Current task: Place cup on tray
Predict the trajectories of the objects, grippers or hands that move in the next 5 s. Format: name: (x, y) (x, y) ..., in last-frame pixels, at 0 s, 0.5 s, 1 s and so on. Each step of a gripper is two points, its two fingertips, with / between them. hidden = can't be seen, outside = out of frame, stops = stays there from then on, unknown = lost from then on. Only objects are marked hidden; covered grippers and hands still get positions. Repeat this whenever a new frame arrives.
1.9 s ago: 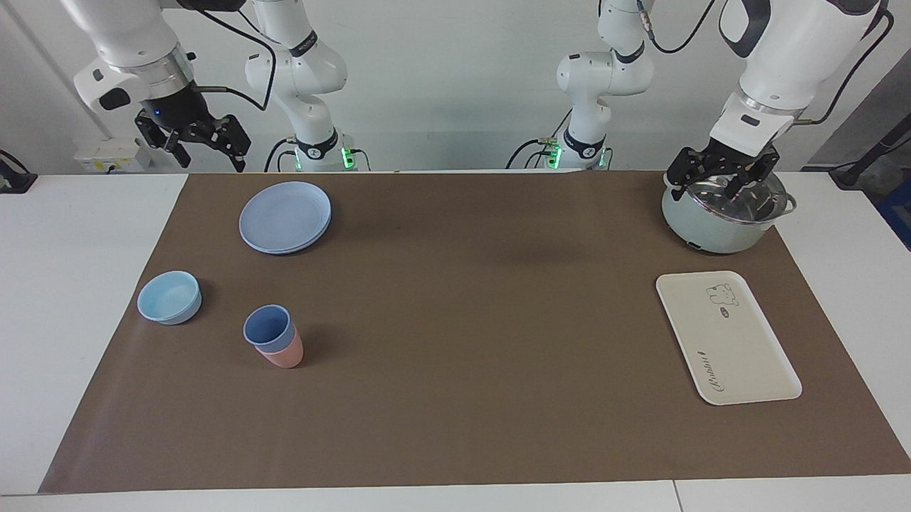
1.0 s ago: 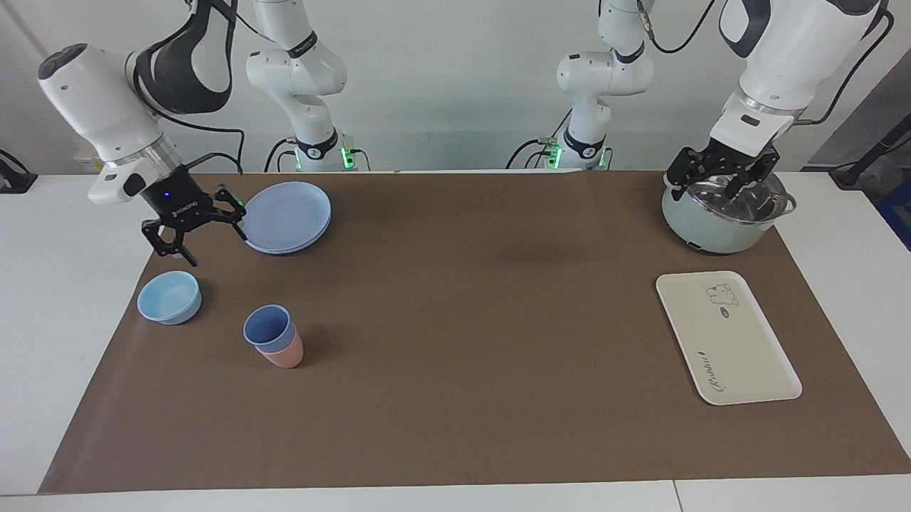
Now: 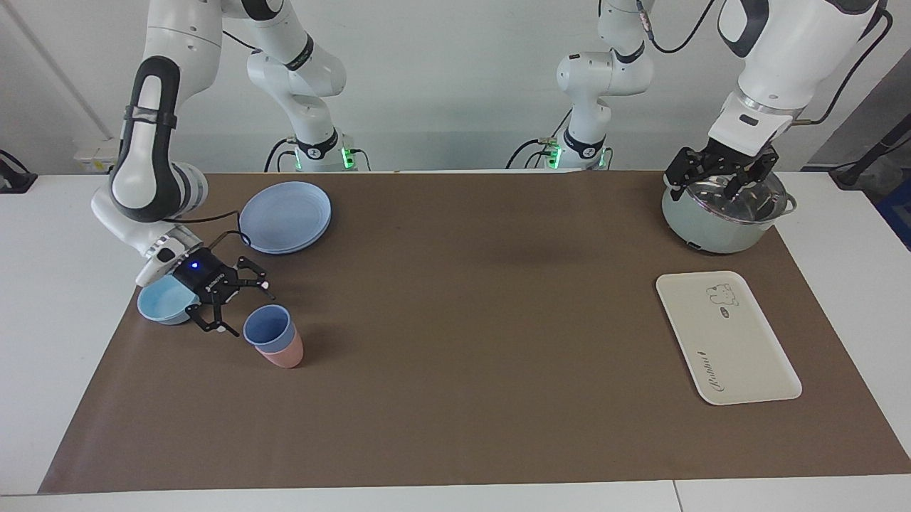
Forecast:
blue cup: (275, 334) (275, 334) (277, 334) (281, 329) (289, 298) (320, 258) (371, 237) (384, 235) (387, 235) (417, 240) (451, 245)
pink cup: (279, 343) (280, 343) (281, 343) (285, 338) (291, 306) (315, 264) (359, 244) (368, 242) stops
robot's left gripper: (677, 197)/(727, 195) (677, 200)/(724, 199) (676, 198)/(722, 197) (671, 198)/(718, 197) (629, 206)/(670, 212) (538, 221)/(567, 230) (425, 221)/(452, 232) (403, 221)/(431, 231) (405, 237)/(418, 240) (407, 237)/(410, 238) (462, 239)/(465, 240)
robot's right gripper: (241, 335)/(274, 301) (254, 347)/(286, 314) (268, 355)/(300, 322) (270, 357)/(299, 328) (276, 321)/(305, 289) (300, 280)/(330, 249) (359, 256)/(383, 225) stops

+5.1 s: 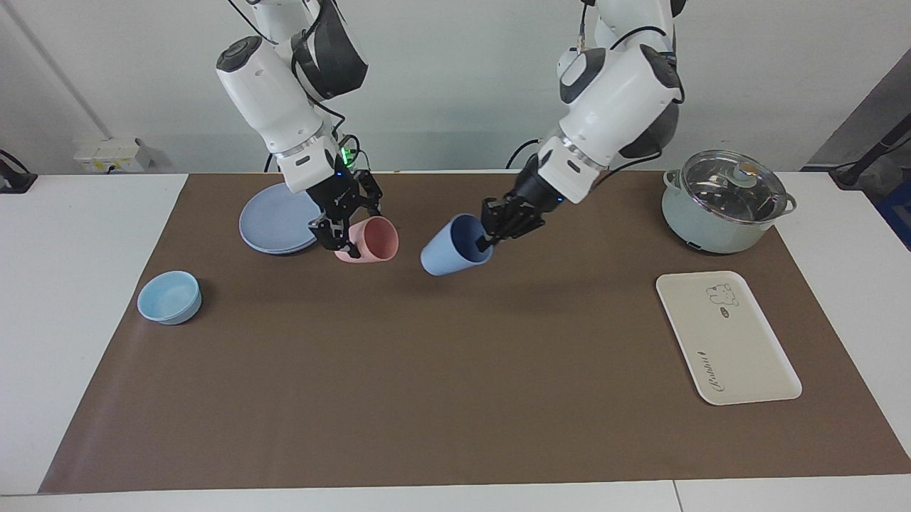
blue cup: (455, 246) (600, 285) (723, 293) (771, 301) (754, 311) (749, 326) stops
pink cup: (367, 240) (314, 265) (290, 313) (278, 330) stops
robot's left gripper: (481, 247)/(483, 247) (628, 280)/(630, 280) (755, 286)/(757, 286) (796, 294)/(798, 294) (777, 306)/(779, 306) (776, 314)/(785, 312) (766, 312)/(800, 306) (721, 289)/(771, 289) (686, 236)/(740, 236) (684, 209)/(735, 209) (681, 211)/(730, 211)
robot's right gripper: (357, 256)/(380, 227) (297, 282)/(330, 252) (276, 332)/(308, 302) (265, 347)/(294, 316) (269, 350)/(297, 321) (270, 347)/(301, 314) (250, 321)/(283, 285) (217, 290)/(255, 256) (219, 266)/(265, 241) (243, 243)/(294, 232) (179, 177)/(233, 177)

